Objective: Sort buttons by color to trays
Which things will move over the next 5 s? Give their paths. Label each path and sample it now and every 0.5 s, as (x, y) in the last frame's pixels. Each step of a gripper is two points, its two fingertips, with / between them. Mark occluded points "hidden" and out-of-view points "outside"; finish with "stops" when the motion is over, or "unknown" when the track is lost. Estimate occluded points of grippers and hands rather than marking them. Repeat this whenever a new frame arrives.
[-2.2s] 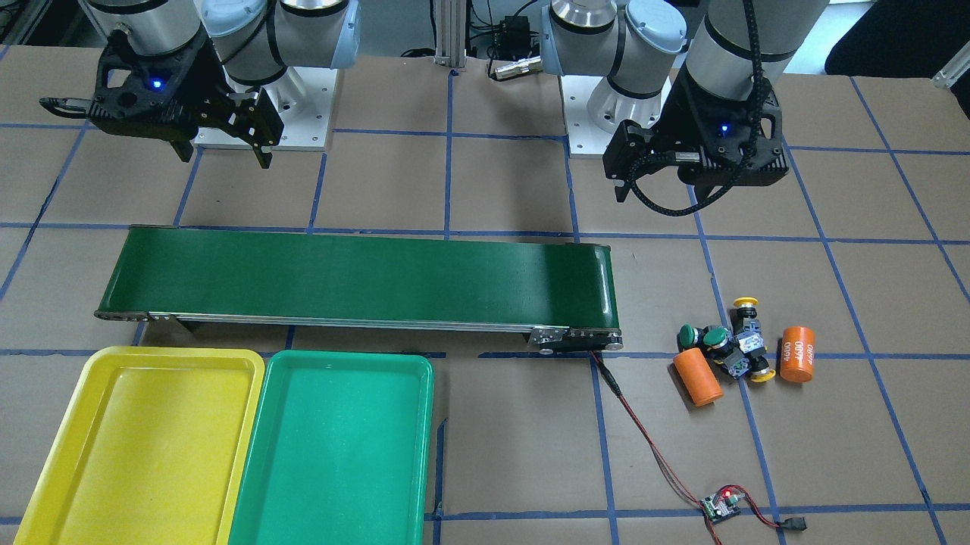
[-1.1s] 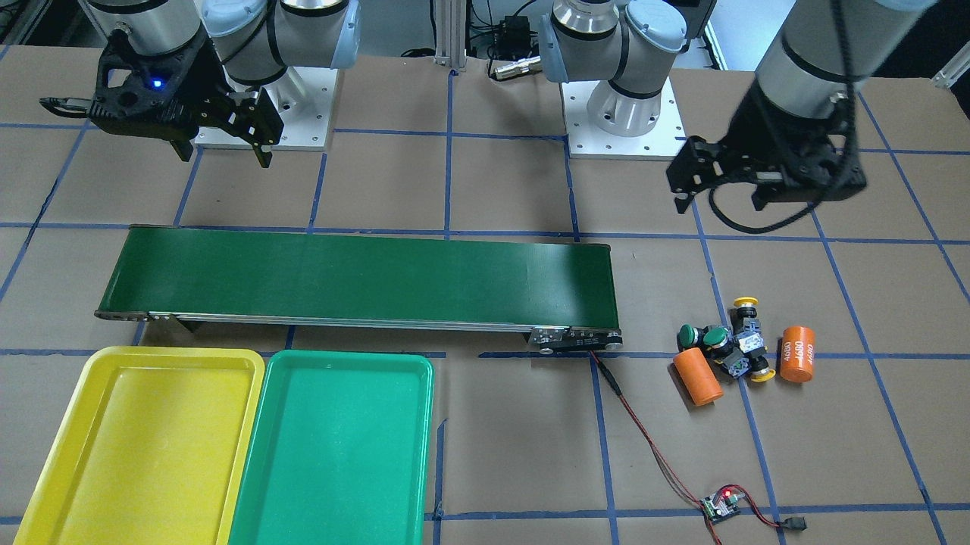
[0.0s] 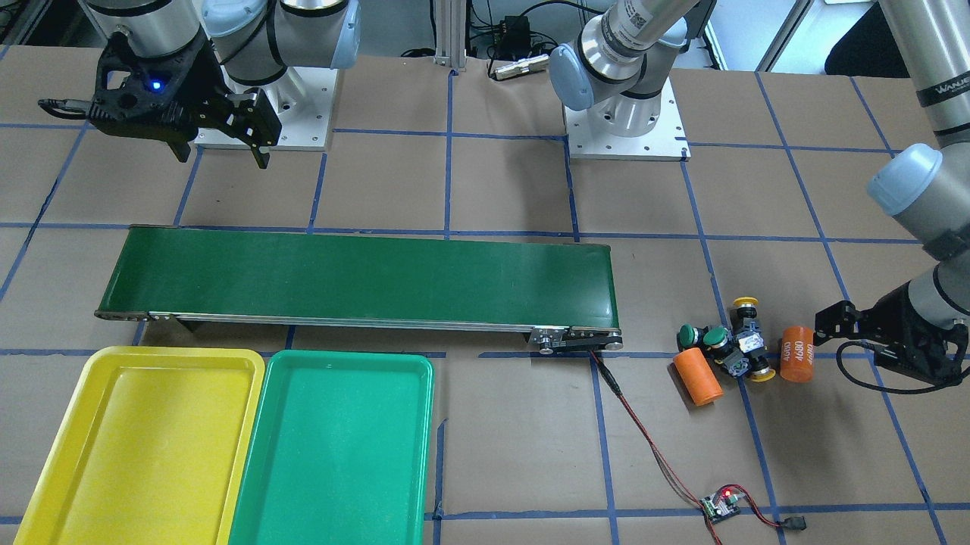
orange cylinder marked 4680: (797, 354) (797, 356) (797, 357) (801, 360) (797, 349) (712, 321) (627, 293) (564, 275) (551, 276) (538, 278) (526, 278)
robot's left gripper: (870, 360)/(814, 342) (852, 364)/(801, 344) (833, 356)/(786, 336) (813, 354)/(781, 339) (806, 341)/(779, 323) (675, 281)/(656, 254) (595, 282)/(587, 255) (584, 289)/(576, 257) (602, 297)/(587, 247) (709, 304)/(676, 255) (742, 342)/(695, 304)

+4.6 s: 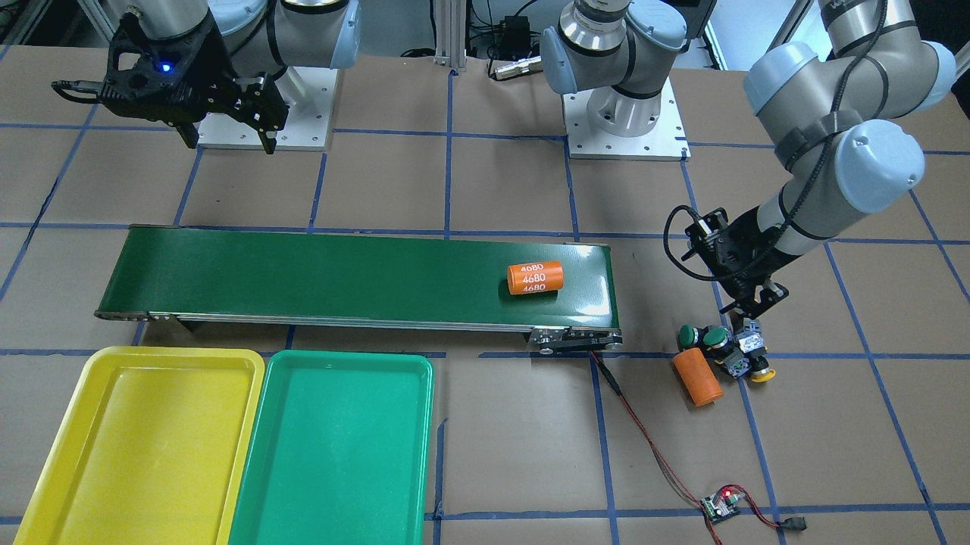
orange cylinder marked 4680: (535, 279) (524, 278) (512, 277) (501, 277) (488, 276) (476, 276) (464, 276) (453, 276) (442, 275) (430, 274) (418, 274)
plain orange cylinder: (697, 377) (697, 377) (697, 377) (695, 377) (683, 380) (677, 381) (685, 377) (684, 354) (651, 326) (608, 295) (572, 274)
robot's left gripper: (720, 309)/(686, 261) (743, 350)/(693, 316) (713, 368)/(661, 362) (703, 374)/(654, 375) (716, 380)/(667, 383) (714, 385)/(665, 388) (695, 385)/(661, 386) (689, 361)/(661, 357) (637, 293)/(616, 272) (577, 281)/(568, 256) (572, 289)/(564, 254)
robot's right gripper: (269, 151)/(198, 145) (270, 151)/(199, 145) (274, 152)/(206, 146) (275, 152)/(207, 146) (274, 152)/(205, 147) (274, 155)/(205, 149) (275, 166)/(207, 160) (269, 175)/(199, 168) (263, 186)/(192, 179) (263, 190)/(192, 183) (263, 194)/(192, 187)

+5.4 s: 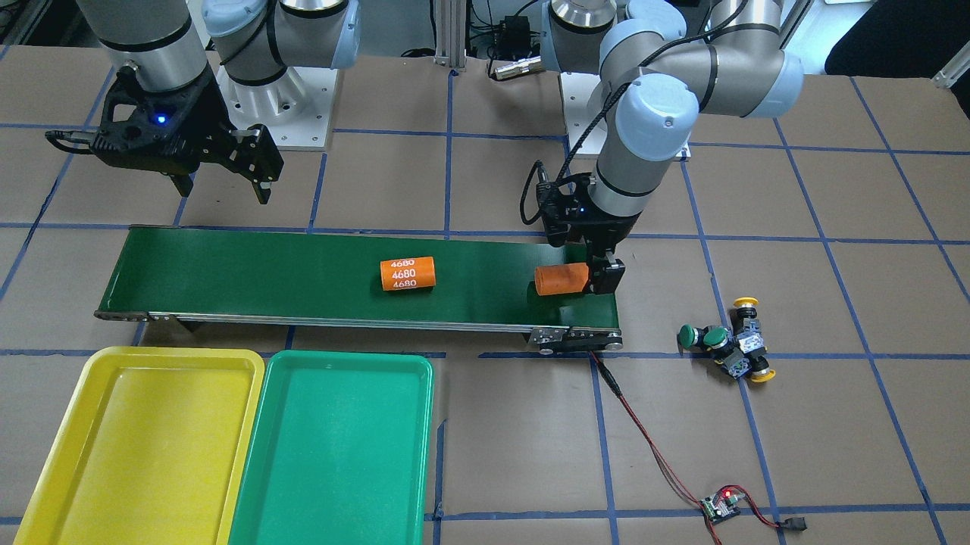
orange cylinder marked 4680: (408, 274) (395, 273) (383, 273) (370, 272) (357, 272) (344, 271) (332, 271) (320, 270) (307, 270) (295, 269) (282, 268)
plain orange cylinder: (562, 279) (550, 277) (538, 276) (526, 276) (514, 276) (502, 276) (490, 274) (478, 274) (465, 274) (453, 274) (441, 273)
green push button: (724, 350) (724, 350) (724, 350) (724, 350) (724, 350) (724, 350) (726, 350) (714, 335) (693, 310) (657, 301) (620, 295)
robot's left gripper: (589, 291)/(574, 243) (674, 333)/(653, 282) (719, 379)/(712, 330) (742, 381)/(737, 331) (733, 373)/(728, 325) (726, 372)/(721, 325) (713, 365)/(710, 339) (725, 354)/(721, 334) (689, 321)/(678, 301) (623, 301)/(607, 286) (591, 294)/(571, 287)

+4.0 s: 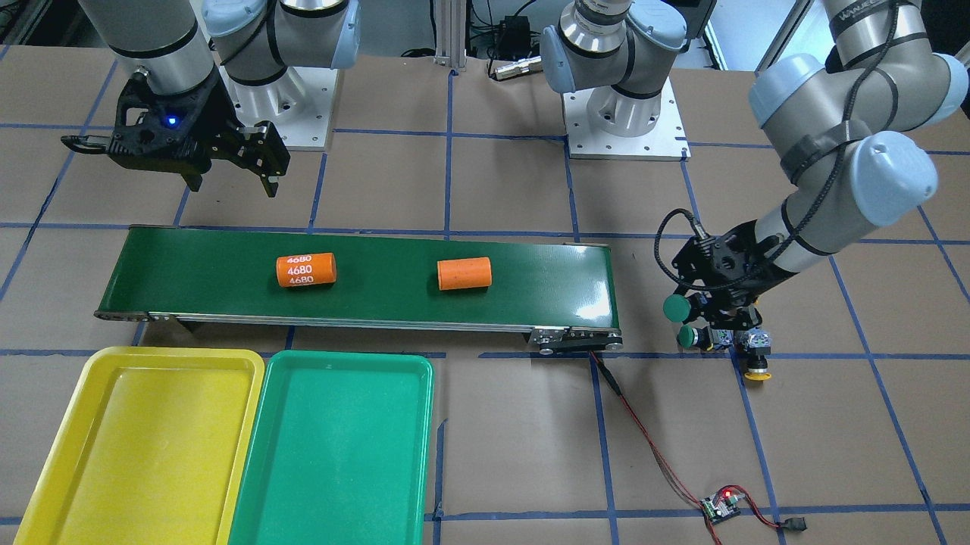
orange cylinder marked 4680: (306, 269) (294, 269) (281, 268) (269, 268) (256, 268) (244, 267) (232, 267) (220, 266) (208, 266) (197, 265) (185, 265)
plain orange cylinder: (464, 274) (452, 273) (440, 273) (428, 272) (415, 272) (403, 272) (391, 271) (379, 271) (367, 271) (356, 270) (344, 269)
green push button: (691, 307) (654, 301) (617, 294) (584, 289) (566, 286) (551, 284) (540, 282) (528, 281) (516, 280) (504, 280) (493, 280)
robot's left gripper: (682, 319)/(671, 299) (618, 299)/(601, 285) (590, 293)/(570, 287) (582, 285)/(562, 284) (583, 282)/(553, 283) (633, 279)/(577, 277) (696, 317)/(643, 293) (719, 352)/(681, 307) (718, 348)/(697, 299) (720, 353)/(701, 306) (710, 357)/(697, 321)

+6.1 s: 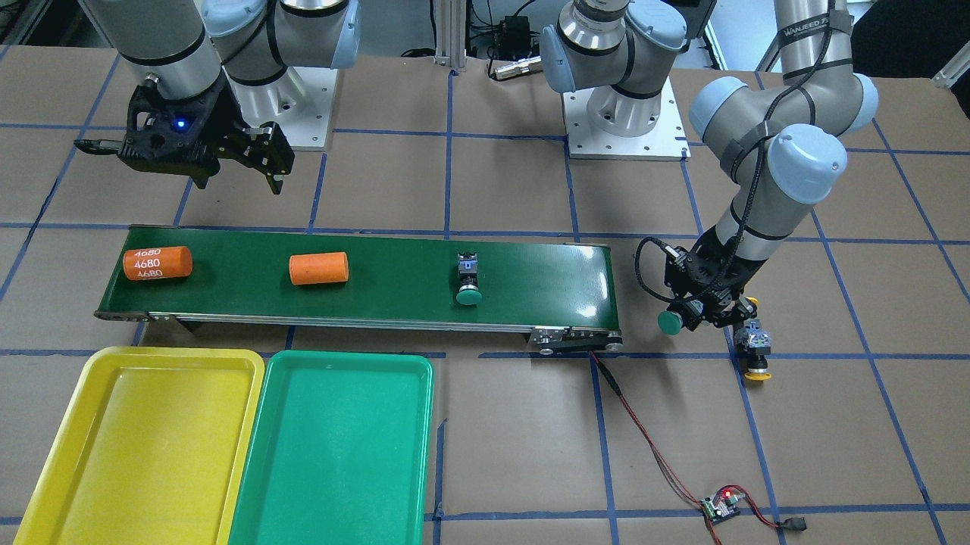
orange cylinder marked 4680: (158, 263) (146, 262) (134, 261) (122, 261) (106, 265) (54, 309) (47, 308) (41, 306) stops
plain orange cylinder: (318, 269) (307, 268) (296, 268) (284, 267) (273, 266) (262, 266) (250, 266) (238, 265) (226, 265) (214, 264) (201, 263)
green push button: (468, 280) (456, 279) (445, 279) (434, 279) (423, 277) (412, 277) (400, 277) (388, 277) (377, 277) (365, 277) (347, 291)
green push button: (682, 313) (619, 304) (580, 296) (558, 290) (542, 286) (532, 286) (521, 285) (509, 285) (498, 285) (487, 285) (476, 284)
yellow push button: (755, 357) (755, 357) (755, 357) (755, 357) (755, 357) (755, 357) (755, 357) (755, 357) (755, 357) (755, 350) (717, 329)
robot's left gripper: (688, 326)/(669, 310) (633, 313)/(611, 302) (581, 296)/(558, 293) (578, 274)/(541, 281) (625, 274)/(572, 285) (718, 315)/(665, 328) (771, 324)/(721, 335) (787, 337)/(736, 344) (779, 342)/(731, 346) (762, 337)/(739, 338) (730, 312)/(706, 311)
robot's right gripper: (276, 189)/(208, 184) (275, 189)/(208, 184) (275, 189)/(207, 185) (276, 195)/(209, 190) (281, 220)/(216, 214) (311, 241)/(248, 234) (355, 256)/(293, 252) (392, 266)/(333, 264) (395, 265)/(340, 263) (392, 265)/(342, 262) (373, 259)/(352, 258)

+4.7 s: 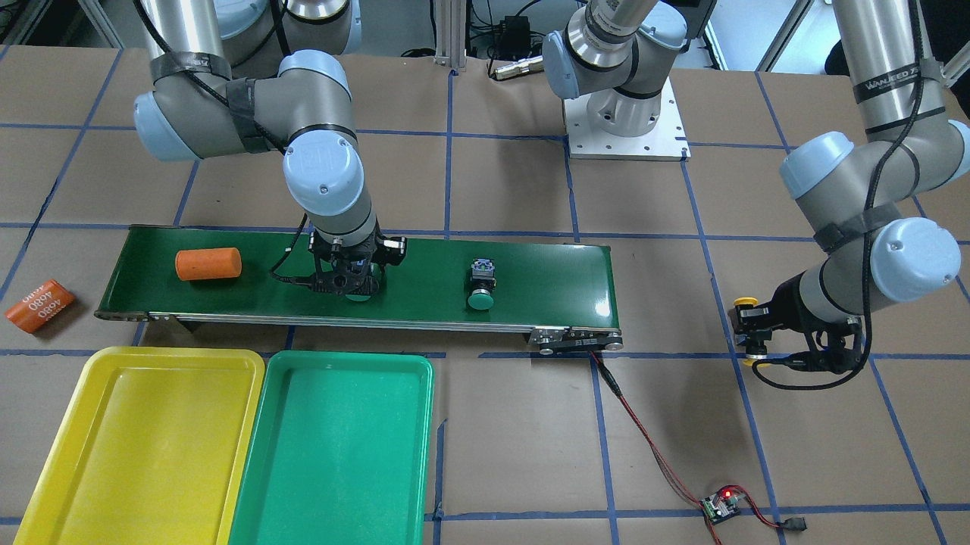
orange cylinder marked 4680: (39, 306) (39, 306) (39, 306) (39, 306) (39, 306) (39, 306) (39, 306) (36, 305) (33, 304) (29, 302) (10, 293)
plain orange cylinder: (208, 263) (195, 263) (183, 263) (170, 263) (158, 262) (146, 262) (133, 263) (111, 279) (89, 295) (68, 310) (67, 312)
green push button: (359, 277) (335, 303) (312, 330) (299, 367) (287, 403) (277, 430) stops
green push button: (482, 285) (470, 284) (457, 283) (446, 283) (435, 282) (424, 282) (410, 282) (398, 282) (386, 282) (373, 282) (360, 282)
yellow push button: (755, 344) (681, 315) (610, 288) (590, 287) (570, 287) (552, 286) (539, 285) (528, 284) (516, 284) (504, 283) (492, 283)
yellow push button: (746, 321) (746, 321) (746, 321) (746, 321) (746, 321) (746, 321) (746, 321) (745, 318) (745, 315) (738, 310) (658, 289)
robot's left gripper: (758, 328)/(734, 329) (689, 286)/(664, 283) (624, 278)/(600, 274) (588, 279)/(565, 277) (602, 270)/(550, 264) (685, 282)/(630, 278) (748, 311)/(695, 310) (768, 332)/(717, 330) (764, 332)/(718, 330) (752, 321)/(733, 320) (681, 306)/(661, 305)
robot's right gripper: (383, 263)/(349, 261) (367, 261)/(347, 259) (336, 313)/(314, 312) (317, 388)/(295, 388) (300, 402)/(277, 400) (299, 386)/(239, 379) (305, 283)/(239, 275) (361, 255)/(301, 246) (381, 268)/(324, 261) (391, 279)/(335, 274) (384, 276)/(340, 272)

